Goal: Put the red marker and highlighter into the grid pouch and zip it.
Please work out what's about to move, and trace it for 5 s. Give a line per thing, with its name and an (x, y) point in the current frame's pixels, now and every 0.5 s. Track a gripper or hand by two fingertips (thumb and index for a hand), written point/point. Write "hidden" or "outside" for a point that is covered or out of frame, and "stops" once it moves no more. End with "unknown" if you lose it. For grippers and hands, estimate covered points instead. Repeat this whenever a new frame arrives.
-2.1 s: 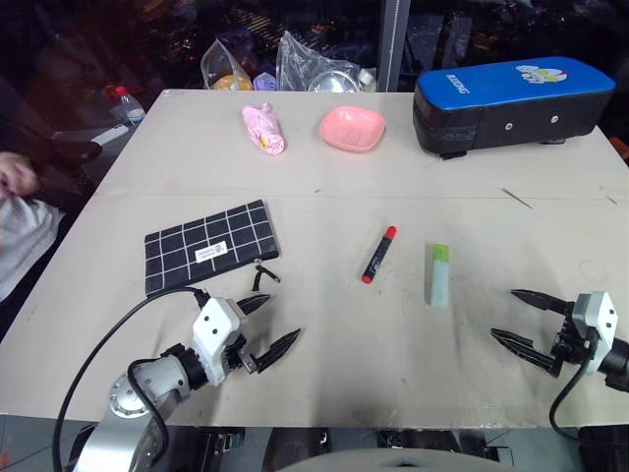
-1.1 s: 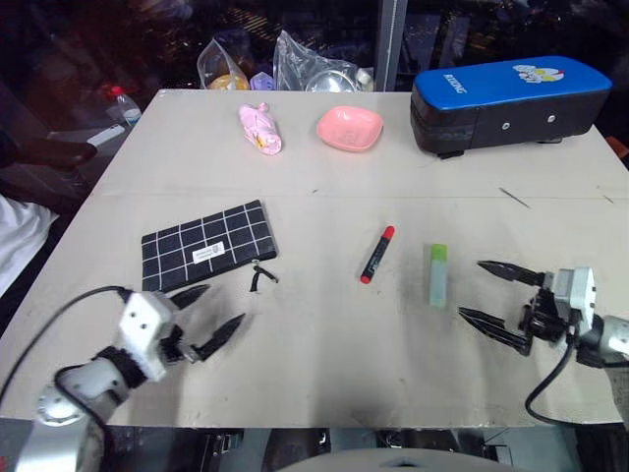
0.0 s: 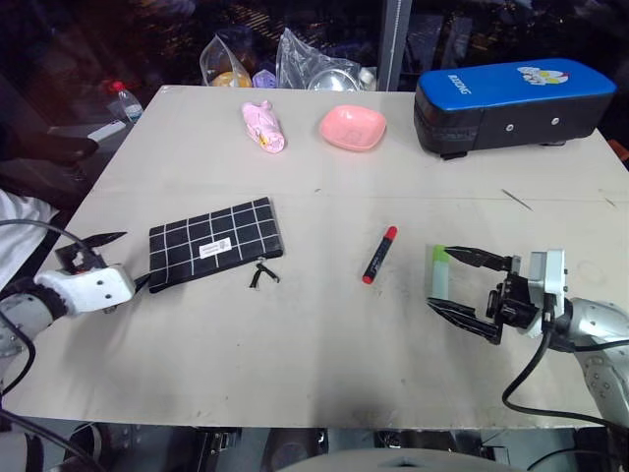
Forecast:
black grid pouch: (214, 245) (229, 243) (236, 245) (244, 246) (258, 241) (277, 230) (289, 215) (297, 209) (303, 206) (308, 204) (320, 201)
left gripper: (128, 232)/(153, 273) (149, 235)/(167, 276) (157, 243)/(170, 286) (168, 250)/(176, 293) (197, 246)/(202, 288) (235, 233)/(245, 272) (256, 217)/(269, 254) (271, 209)/(284, 242) (289, 211)/(298, 236) (306, 213)/(313, 229) (320, 211)/(324, 219)
right gripper: (443, 249)/(427, 299) (446, 250)/(429, 300) (448, 252)/(430, 302) (450, 254)/(432, 303) (452, 254)/(432, 302) (453, 251)/(432, 299) (453, 246)/(432, 294) (455, 243)/(433, 290) (460, 239)/(436, 284) (466, 236)/(438, 277) (466, 232)/(437, 272)

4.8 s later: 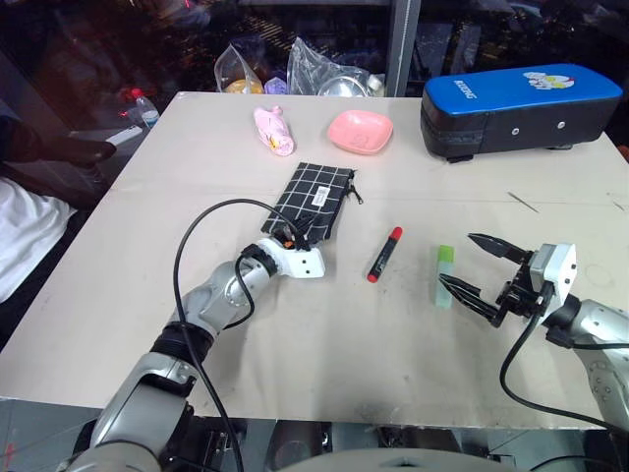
black grid pouch: (310, 202) (337, 200) (370, 209) (383, 215) (384, 216) (384, 216) (385, 218) (379, 213) stops
left gripper: (313, 213)/(316, 222) (330, 208)/(335, 213) (343, 214)/(346, 219) (352, 221)/(355, 226) (354, 224)/(357, 228) (354, 224)/(357, 229) (355, 223)/(357, 228) (343, 206)/(347, 211) (342, 202)/(346, 207) (349, 209)/(353, 215) (356, 216)/(359, 222)
right gripper: (468, 234)/(438, 274) (463, 228)/(434, 269) (466, 199)/(430, 227) (455, 197)/(419, 213) (442, 195)/(426, 203) (437, 196)/(432, 200) (425, 205)/(421, 210) (419, 210)/(415, 215) (399, 210)/(395, 215) (379, 207)/(376, 212) (363, 205)/(360, 210)

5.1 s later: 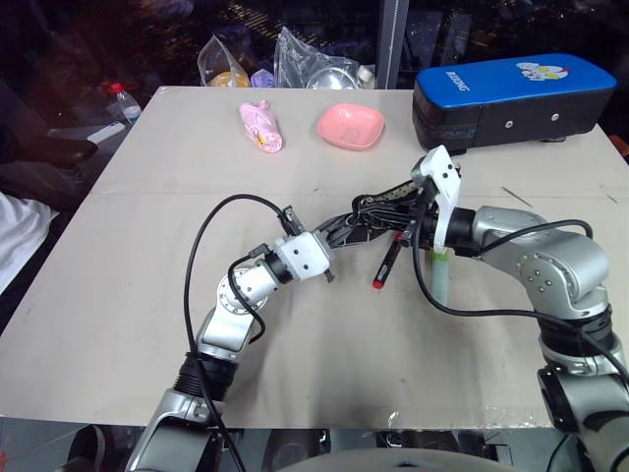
black grid pouch: (379, 211) (385, 207) (386, 198) (386, 198) (384, 205) (381, 205) (375, 200) (374, 197) (377, 196) (383, 192) (394, 202)
green highlighter: (439, 275) (443, 276) (440, 275) (439, 275) (439, 275) (439, 275) (440, 276) (443, 276) (449, 263) (470, 218) (453, 198)
left gripper: (356, 216)/(359, 222) (353, 211)/(357, 217) (356, 206)/(360, 211) (359, 209)/(363, 215) (358, 212)/(362, 218) (359, 213)/(363, 219) (357, 209)/(361, 215) (351, 202)/(355, 207) (353, 201)/(357, 207) (356, 199)/(359, 205) (365, 207)/(368, 213)
right gripper: (362, 206)/(359, 210) (400, 191)/(388, 213) (428, 182)/(424, 188) (415, 191)/(411, 196) (404, 195)/(401, 200) (382, 195)/(377, 212) (395, 192)/(377, 229) (457, 246)/(419, 268) (461, 280)/(442, 283) (488, 230)/(480, 240) (470, 191)/(463, 211)

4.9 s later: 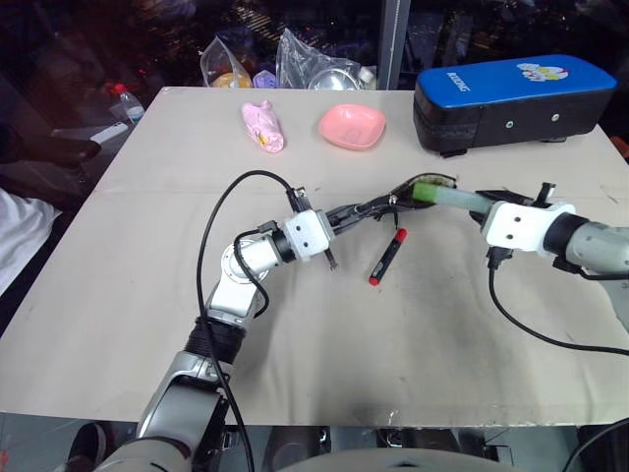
black grid pouch: (393, 202) (399, 203) (405, 205) (386, 197) (362, 186) (352, 182) (360, 186) (394, 200) (406, 208) (413, 221) (413, 216)
red and black marker: (387, 257) (387, 257) (387, 257) (385, 257) (382, 257) (383, 253) (424, 238) (456, 190) hidden hidden hidden
left gripper: (364, 206)/(367, 212) (372, 209)/(374, 215) (376, 208)/(378, 215) (355, 195)/(358, 201) (332, 181)/(335, 187) (323, 177)/(327, 183) (331, 183)/(335, 188) (363, 201)/(366, 206) (376, 206)/(379, 213) stops
right gripper: (476, 193)/(470, 209) (447, 185)/(436, 215) (427, 172)/(407, 217) (418, 193)/(393, 228) (398, 232)/(374, 247) (388, 248)/(374, 254) (426, 234)/(419, 242) (460, 183)/(456, 197) (405, 200)/(404, 209) (476, 147)/(460, 208) (446, 169)/(426, 216)

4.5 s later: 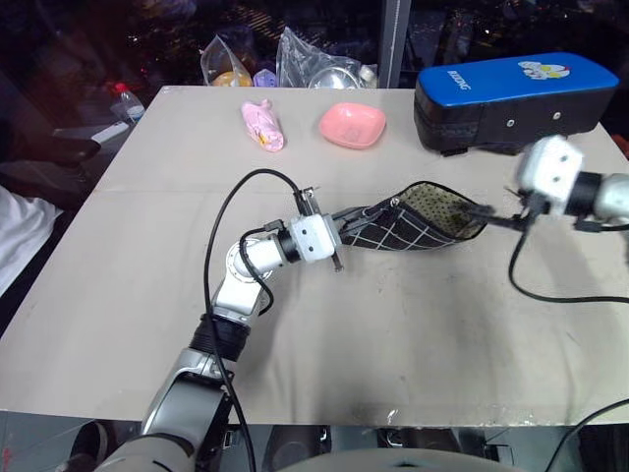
black grid pouch: (413, 221) (413, 216) (413, 211) (413, 209) (415, 209) (416, 209) (416, 208) (413, 205) (413, 211) (405, 206) (389, 236)
smartphone: hidden hidden (26, 242) (33, 247) (34, 250) (36, 253) (30, 261) (17, 275) (13, 279) (25, 269) (37, 253)
left gripper: (376, 209)/(379, 216) (379, 210)/(382, 217) (382, 210)/(384, 217) (383, 211)/(385, 218) (383, 213)/(385, 219) (383, 215)/(385, 221) (382, 216)/(384, 222) (379, 218)/(381, 224) (376, 217)/(379, 224) (370, 209)/(372, 216) (322, 240)/(334, 270)
right gripper: (476, 147)/(460, 208) (446, 169)/(426, 216) (416, 191)/(392, 224) (404, 202)/(384, 223) (412, 198)/(399, 212) (420, 193)/(414, 200) (441, 186)/(437, 190) (463, 178)/(459, 182) (498, 176)/(493, 180) (506, 183)/(500, 190) (518, 237)/(493, 259)
hand on the right: outside outside (19, 211)/(54, 226) (29, 222)/(61, 232) (34, 230)/(60, 235) (40, 237)/(60, 238) (39, 247)/(55, 246) (29, 258)/(42, 262) (23, 265)/(35, 271) (27, 255)/(44, 257) (32, 241)/(54, 240)
hand on the left: outside outside (10, 244)/(24, 259) (31, 263)/(36, 272) (30, 264)/(37, 271) (30, 265)/(38, 271) (25, 272)/(33, 277) (15, 285)/(24, 289) (8, 292)/(20, 297) (14, 278)/(26, 284) (27, 264)/(40, 267)

